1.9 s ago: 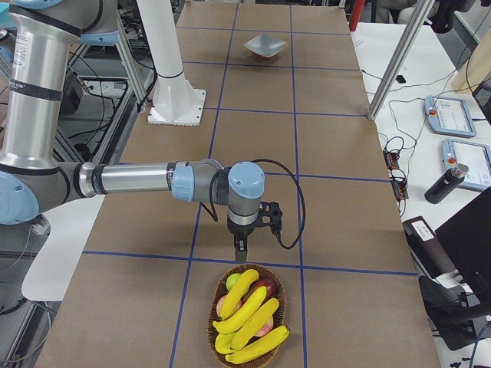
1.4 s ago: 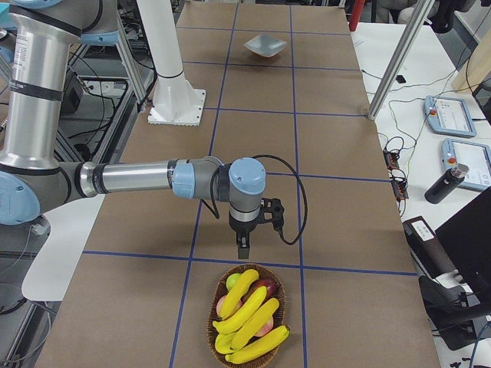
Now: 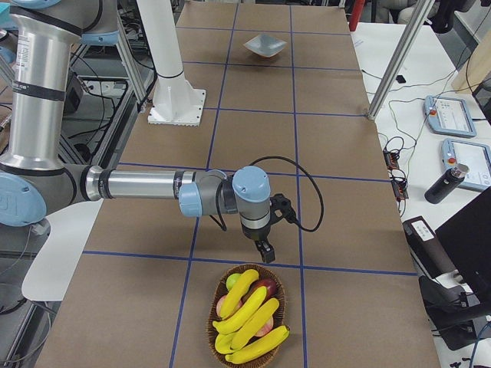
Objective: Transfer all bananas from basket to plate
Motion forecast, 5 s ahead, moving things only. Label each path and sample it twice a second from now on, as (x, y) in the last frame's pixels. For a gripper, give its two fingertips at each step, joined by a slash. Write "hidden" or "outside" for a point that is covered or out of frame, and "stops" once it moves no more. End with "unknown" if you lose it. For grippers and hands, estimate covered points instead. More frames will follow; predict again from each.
yellow banana: (237, 292) (237, 292) (237, 292) (238, 291) (241, 286) (253, 270) (279, 243) (310, 212) (315, 173) (317, 134) (319, 94)
robot's left gripper: outside outside outside outside outside outside outside outside outside (293, 7)/(286, 10) (293, 27)/(287, 26)
robot's right gripper: (253, 235)/(266, 258) (242, 262)/(261, 282) (232, 274)/(253, 291) (232, 281)/(245, 293) (237, 281)/(246, 288) (249, 265)/(259, 272) (279, 241)/(286, 251) (309, 209)/(312, 220) (323, 155)/(323, 165) (326, 115)/(324, 125) (322, 88)/(318, 97)

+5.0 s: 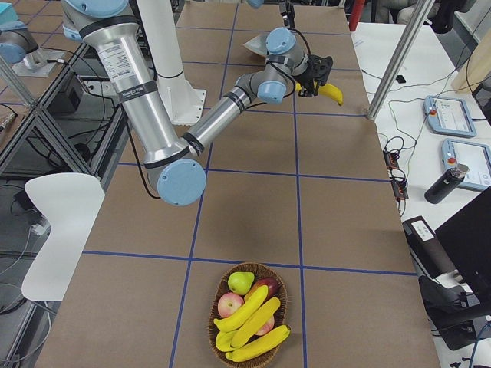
yellow banana: (319, 90) (303, 75) (288, 60) (281, 55) (276, 50) (273, 48) (272, 46) (271, 46) (271, 42) (270, 38) (270, 36)
robot's left gripper: (291, 31)/(286, 29) (276, 47)/(269, 43) (267, 53)/(259, 47) (263, 54)/(255, 48) (260, 56)/(253, 50) (257, 56)/(253, 52) (256, 56)/(253, 52) (257, 57)/(254, 54) (260, 55)/(257, 54) (263, 46)/(262, 47) (264, 46)/(263, 48)
robot's right gripper: (320, 85)/(316, 95) (298, 68)/(295, 77) (284, 54)/(282, 63) (277, 46)/(275, 56) (271, 44)/(270, 54) (268, 42)/(267, 52) (270, 36)/(269, 53) (281, 39)/(280, 61) (301, 79)/(300, 100) (305, 136)/(308, 156) (298, 182)/(304, 202)

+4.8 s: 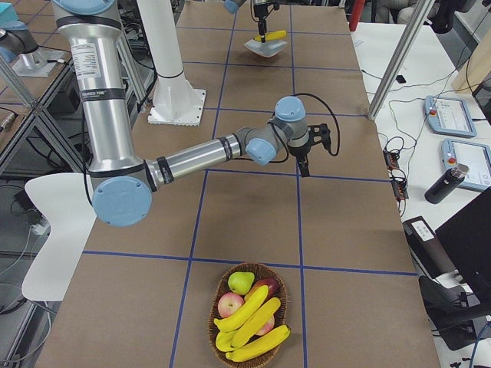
yellow banana: (270, 36) (269, 37) (268, 39) (266, 43) stops
straighter yellow banana: (255, 322) (255, 322) (255, 322) (255, 322) (255, 322) (255, 322) (255, 322) (258, 320) (263, 318) (267, 315) (288, 277)
robot's left gripper: (263, 46)/(262, 47) (263, 46)/(262, 48) (262, 42)/(259, 45) (270, 27)/(265, 31) (274, 23)/(269, 27) stops
robot's right gripper: (301, 162)/(306, 182) (293, 203)/(302, 224) (287, 231)/(299, 254) (282, 248)/(295, 273) (268, 271)/(284, 296) (273, 287)/(292, 311) (268, 298)/(283, 320) (260, 302)/(274, 323) (269, 303)/(277, 314) (279, 297)/(287, 309) (313, 270)/(320, 283)

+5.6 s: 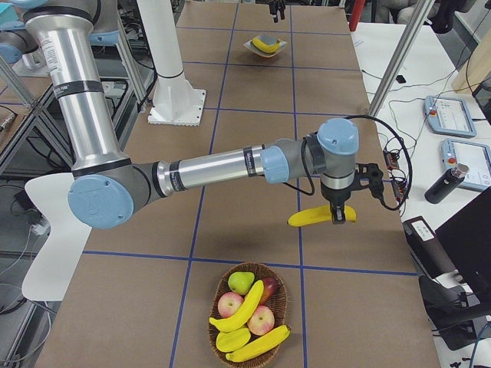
straighter yellow banana: (321, 215) (321, 166) (313, 119) (297, 80) (281, 63) (274, 56) (270, 53) (266, 50) (266, 47) (268, 43) (271, 38)
robot's left gripper: (280, 24)/(274, 27) (282, 35)/(276, 35) (277, 42)/(272, 39) (267, 49)/(260, 44) (260, 51)/(252, 44) (256, 53)/(248, 46) (256, 53)/(248, 47) (255, 53)/(251, 50) (254, 52)/(250, 49) (254, 54)/(252, 51) (264, 49)/(262, 49)
robot's right gripper: (335, 210)/(337, 222) (334, 161)/(333, 171) (327, 115)/(325, 125) (305, 75)/(302, 85) (289, 59)/(287, 69) (280, 50)/(278, 60) (275, 47)/(273, 57) (272, 45)/(271, 54) (275, 42)/(273, 55) (286, 40)/(283, 62) (298, 76)/(295, 98)

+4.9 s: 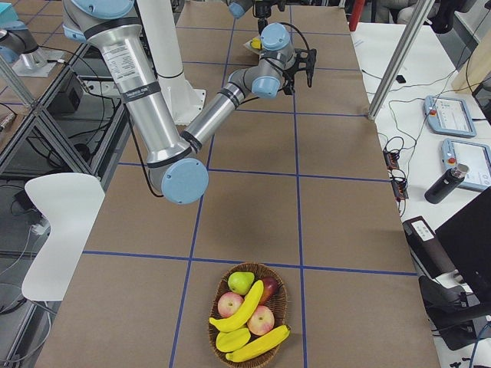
robot's left gripper: (263, 50)/(261, 49) (266, 46)/(262, 47) (264, 41)/(260, 43) (260, 41)/(256, 44) (255, 47)/(251, 49) (257, 46)/(246, 50) (264, 38)/(252, 42) (268, 38)/(256, 41) stops
robot's right gripper: (296, 69)/(293, 90) (303, 115)/(302, 135) (304, 163)/(307, 185) (308, 195)/(315, 218) (309, 201)/(316, 225) (309, 202)/(316, 226) (308, 220)/(317, 246) (289, 261)/(302, 288) (249, 278)/(261, 305) (240, 294)/(253, 322) (241, 306)/(252, 332)

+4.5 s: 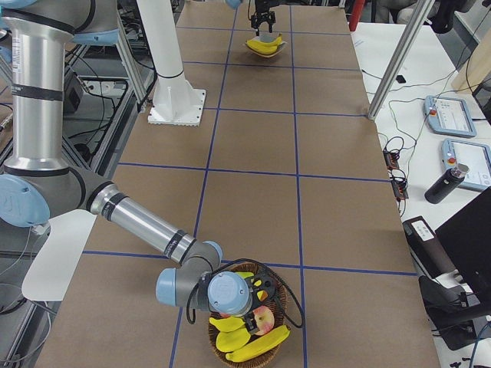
curved yellow banana: (242, 311) (242, 311) (243, 312) (245, 310) (248, 307) (253, 301) (283, 268) (312, 234) (315, 182) (314, 128) (304, 91)
robot's left gripper: (268, 37)/(256, 40) (268, 37)/(256, 40) (268, 37)/(256, 40) (268, 37)/(256, 40) (268, 37)/(256, 40) (268, 37)/(256, 40) (268, 38)/(256, 41) (269, 38)/(258, 41) (275, 41)/(266, 43) (272, 50)/(265, 47) (274, 45)/(270, 39)
robot's right gripper: (240, 294)/(253, 322) (241, 306)/(252, 332) (236, 309)/(244, 331) (236, 309)/(244, 330) (244, 310)/(249, 323) (252, 293)/(257, 306) (278, 277)/(283, 290) (309, 235)/(312, 248) (314, 174)/(314, 185) (307, 127)/(309, 137) (297, 91)/(298, 100)

